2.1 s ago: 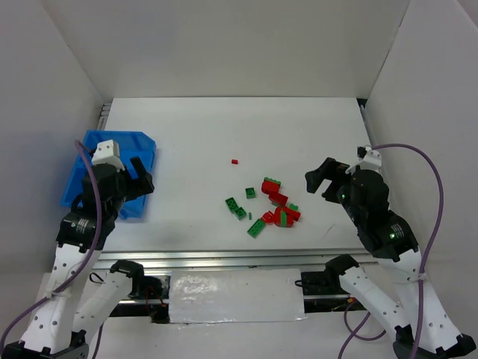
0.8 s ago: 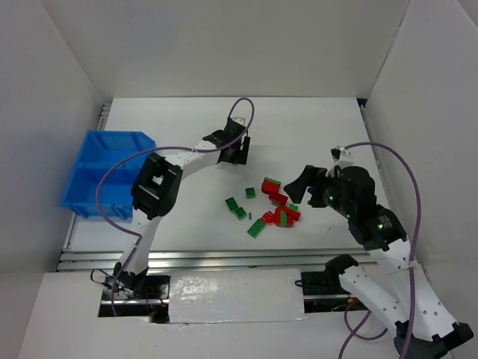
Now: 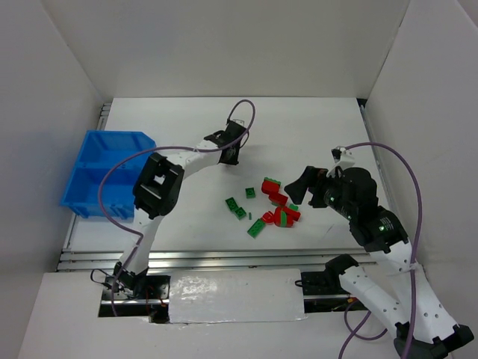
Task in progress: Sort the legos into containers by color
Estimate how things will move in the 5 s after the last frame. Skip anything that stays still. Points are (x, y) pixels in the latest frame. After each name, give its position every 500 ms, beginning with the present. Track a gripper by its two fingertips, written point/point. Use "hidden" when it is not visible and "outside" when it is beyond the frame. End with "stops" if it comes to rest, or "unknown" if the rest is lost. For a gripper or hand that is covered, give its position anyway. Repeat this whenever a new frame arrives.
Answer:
rectangular green lego: (232, 203) (232, 203) (232, 203) (232, 203) (232, 203) (232, 203) (232, 203) hidden (114, 200) stops
robot's left gripper: (224, 159)/(232, 160) (129, 130)/(136, 126) (111, 153)/(130, 138) (147, 138)/(171, 126) (218, 189)/(243, 187) (217, 203)/(238, 195) (223, 200)/(232, 196) (134, 171)/(140, 161) (99, 193)/(109, 168) (215, 161)/(240, 153) (233, 185)/(255, 181)
robot's right gripper: (285, 186)/(308, 187) (283, 185)/(305, 186) (279, 187)/(301, 188) (279, 189)/(301, 190) (283, 187)/(305, 188) (283, 188)/(305, 189) (283, 189)/(305, 189) (282, 189)/(304, 189) (282, 191)/(304, 191) (290, 186)/(312, 190) (293, 188)/(316, 192)

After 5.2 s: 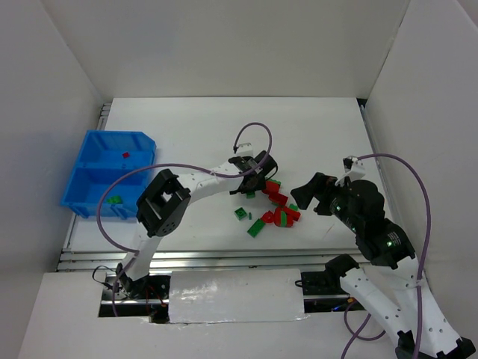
square green lego: (250, 193) (226, 187) hidden hidden (120, 190) stops
square green lego: (240, 213) (240, 213) (240, 213) (240, 213) (240, 213) (240, 213) (240, 213) hidden (123, 199) stops
robot's left gripper: (235, 189)/(256, 185) (237, 190)/(246, 188) (109, 162)/(116, 152) (99, 188)/(115, 166) (181, 170)/(206, 158) (232, 205)/(255, 195) (227, 217)/(246, 206) (219, 210)/(227, 204) (116, 182)/(121, 170) (115, 184)/(130, 161) (233, 202)/(257, 194)
robot's right gripper: (291, 189)/(314, 193) (290, 190)/(312, 194) (286, 195)/(308, 196) (283, 195)/(305, 196) (284, 194)/(306, 195) (289, 194)/(311, 197) (290, 194)/(311, 196) (294, 194)/(315, 194) (289, 193)/(310, 193) (292, 189)/(313, 190) (307, 182)/(329, 186)

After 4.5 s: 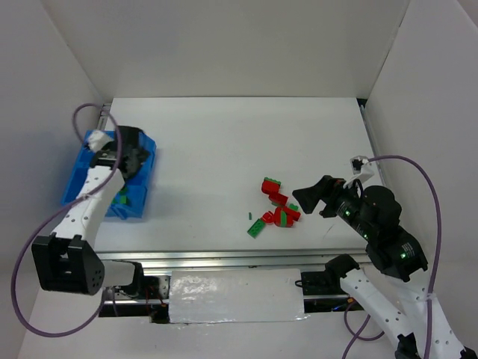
robot's left gripper: (125, 180)/(141, 158) (234, 203)/(257, 196) (232, 214)/(252, 209) (241, 213)/(244, 212) (228, 214)/(239, 212) (227, 211)/(240, 213) (246, 217)/(255, 223) (255, 218)/(267, 228) (255, 225)/(265, 234) (251, 222)/(264, 231) (246, 222)/(258, 231)
robot's right gripper: (293, 188)/(315, 189) (307, 183)/(329, 186) (307, 188)/(330, 191) (304, 191)/(326, 193) (302, 192)/(324, 194) (300, 194)/(321, 195) (298, 196)/(319, 196) (297, 196)/(319, 196) (297, 197)/(319, 196) (295, 198)/(316, 197) (293, 199)/(315, 198)

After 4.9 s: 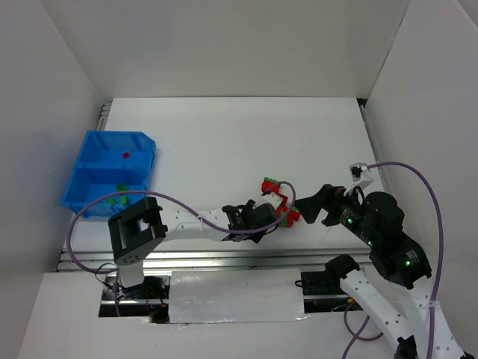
robot's left gripper: (246, 222)/(258, 231) (251, 228)/(259, 233) (242, 219)/(251, 224) (113, 184)/(120, 176) (99, 195)/(114, 172) (210, 197)/(237, 197) (241, 210)/(260, 227) (246, 209)/(258, 224) (249, 215)/(255, 222) (237, 210)/(237, 210) (111, 170)/(112, 170)
robot's right gripper: (293, 199)/(315, 198) (291, 197)/(312, 196) (288, 194)/(309, 193) (285, 188)/(306, 187) (282, 188)/(302, 186) (290, 187)/(312, 186) (290, 192)/(312, 189) stops

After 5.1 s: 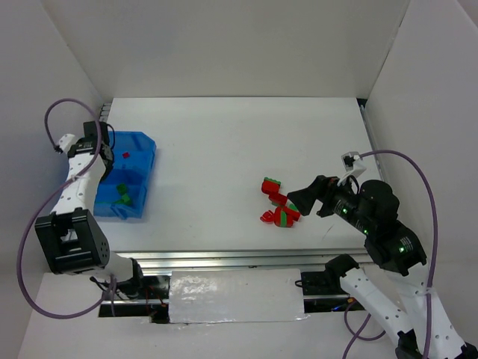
curved red lego: (278, 198) (278, 198) (278, 198) (278, 198) (278, 198) (276, 199) (270, 192) (254, 175) (243, 180) (237, 188) (245, 183)
small green lego block: (276, 203) (276, 203) (276, 203) (276, 203) (276, 203) (275, 204) (267, 195) (247, 176) (235, 181) (228, 188) (225, 190)
robot's left gripper: (98, 180)/(101, 175) (97, 191)/(111, 167) (166, 192)/(190, 185) (178, 206)/(203, 203) (179, 206)/(203, 204) (180, 208)/(204, 206) (191, 204)/(213, 205) (229, 184)/(238, 207) (236, 180)/(242, 208) (238, 184)/(240, 200) (237, 185)/(239, 199)
robot's right gripper: (287, 191)/(308, 189) (282, 188)/(303, 187) (270, 178)/(294, 183) (271, 187)/(294, 196) (269, 190)/(289, 198) (268, 194)/(287, 201) (263, 187)/(279, 194) (247, 169)/(255, 176) (241, 174)/(242, 182) (235, 184)/(235, 192) (240, 182)/(240, 190)

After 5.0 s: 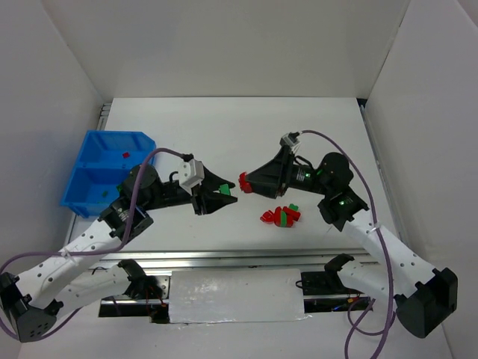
square green lego: hidden hidden (125, 198) (135, 197) stops
curved red lego: (246, 182) (273, 166) (275, 170) (272, 174) (266, 177) (259, 179) (253, 182) (251, 183) (249, 184) hidden (111, 156)
small green lego block: (225, 190) hidden (107, 191) (130, 189) (132, 188) stops
robot's left gripper: (235, 186)/(238, 199) (154, 149)/(165, 145) (100, 194)/(105, 183) (113, 165)/(129, 146) (243, 172)/(255, 200) (255, 178)/(264, 197) (253, 171)/(267, 203) (254, 171)/(264, 198) (252, 174)/(259, 188) (110, 126)/(119, 119) (110, 161)/(117, 152)
robot's right gripper: (245, 176)/(244, 185) (269, 161)/(274, 167) (270, 168)/(279, 172) (267, 170)/(276, 174) (258, 173)/(259, 177) (255, 178)/(253, 182) (252, 178)/(252, 182) (250, 182)/(248, 187) (249, 180)/(247, 187) (280, 168)/(289, 174) (285, 180)/(300, 182)

